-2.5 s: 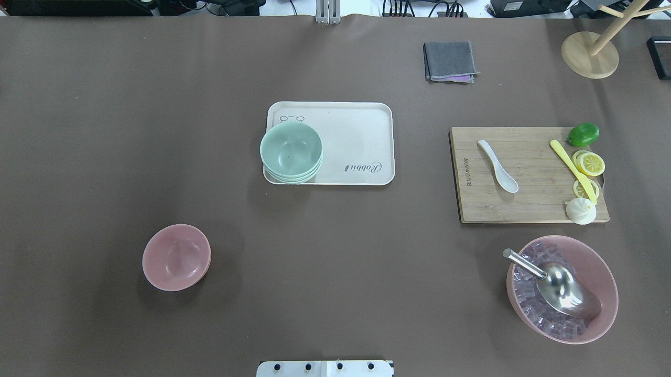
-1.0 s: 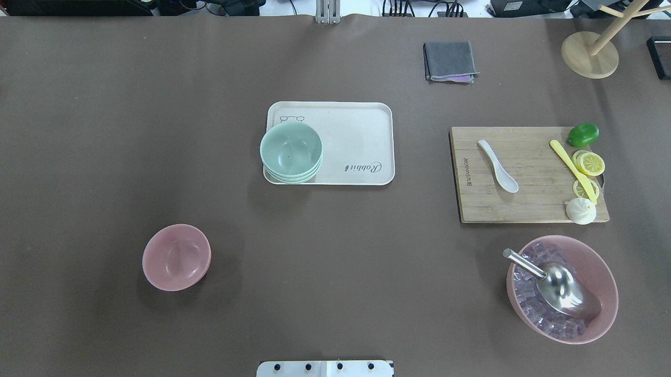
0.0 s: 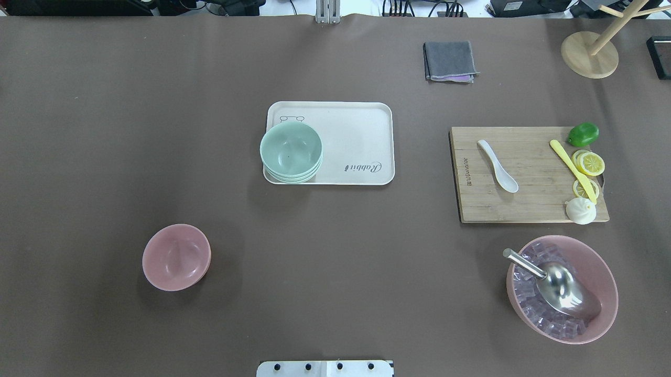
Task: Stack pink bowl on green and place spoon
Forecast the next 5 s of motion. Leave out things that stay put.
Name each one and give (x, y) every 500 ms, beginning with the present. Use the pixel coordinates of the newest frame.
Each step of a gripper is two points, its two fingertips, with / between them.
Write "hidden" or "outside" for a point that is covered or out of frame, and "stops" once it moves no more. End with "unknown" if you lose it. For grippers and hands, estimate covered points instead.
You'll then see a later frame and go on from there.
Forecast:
small pink bowl: (176, 258) (176, 258) (176, 258) (176, 258) (176, 258) (176, 258) (176, 258) (176, 258) (179, 254) (166, 224) (161, 190)
robot's left gripper: outside outside outside outside (100, 171)/(142, 161) (122, 233)/(162, 226) (120, 249)/(157, 243) (138, 258)/(168, 253) (151, 259)/(155, 258) (139, 239)/(140, 238) (130, 205)/(132, 204)
robot's right gripper: outside outside outside outside outside outside outside outside outside (670, 97)/outside (565, 108)/(603, 101)

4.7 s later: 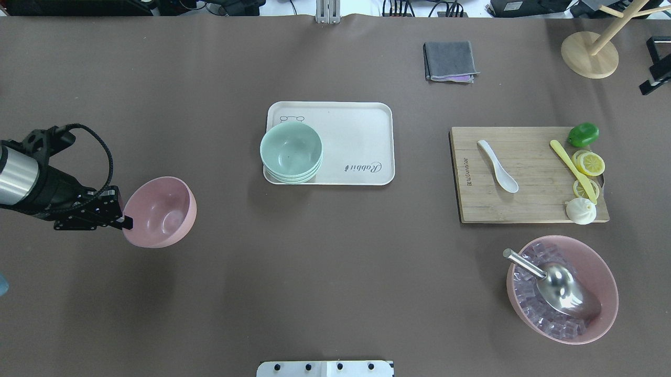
small pink bowl: (159, 212) (163, 180) (169, 155) (171, 151) (171, 149) (173, 147) (201, 130) (245, 107) (262, 120) (279, 134) (293, 147)
white soup spoon: (500, 170) (500, 170) (500, 170) (500, 170) (500, 170) (498, 170) (501, 158) (511, 133) (511, 125) (512, 117) (512, 110)
robot's left gripper: (131, 226)/(132, 225) (133, 193)/(134, 192) (139, 170)/(140, 170) (141, 165)/(142, 164) (140, 163)/(142, 163) (141, 163)/(143, 162) (171, 143)/(173, 142) (223, 120)/(224, 119) (254, 138)/(255, 137) (264, 156)/(265, 155) (265, 157)/(266, 156)
robot's right gripper: (642, 92)/outside (531, 119)/(568, 109) (490, 146)/(522, 133) (483, 156)/(509, 146) (481, 161)/(499, 154) (483, 163)/(491, 160) (486, 147)/(492, 145) (495, 117)/(500, 116) (497, 98)/(503, 97) stops

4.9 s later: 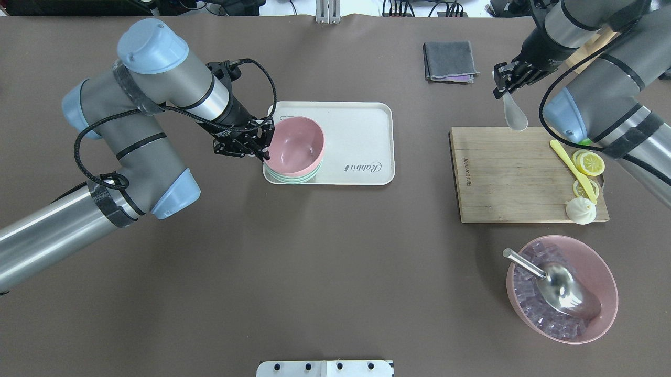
white soup spoon: (513, 110) (508, 107) (504, 104) (499, 102) (403, 116) (308, 131) (295, 139) (293, 142) (295, 138) stops
robot's left gripper: (265, 157)/(267, 157) (261, 153)/(263, 152) (261, 151)/(263, 150) (232, 134)/(265, 118) (107, 83)/(141, 65) (46, 86)/(81, 72) (43, 88)/(78, 74) (44, 85)/(79, 72) outside/(23, 47) outside outside
robot's right gripper: (496, 96)/(502, 95) (495, 95)/(501, 94) (495, 95)/(501, 94) (482, 86)/(488, 86) (391, 88)/(398, 89) (311, 111)/(318, 113) (297, 118)/(303, 120) (285, 116)/(311, 124) (314, 115)/(355, 122) (472, 113)/(516, 108) outside

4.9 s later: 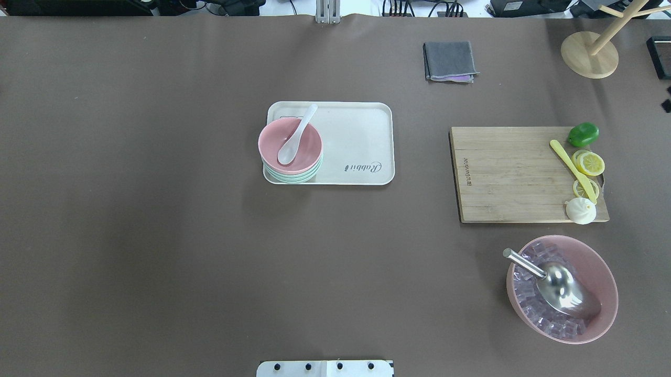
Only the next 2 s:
robot's right gripper: (666, 110)/outside outside outside outside outside

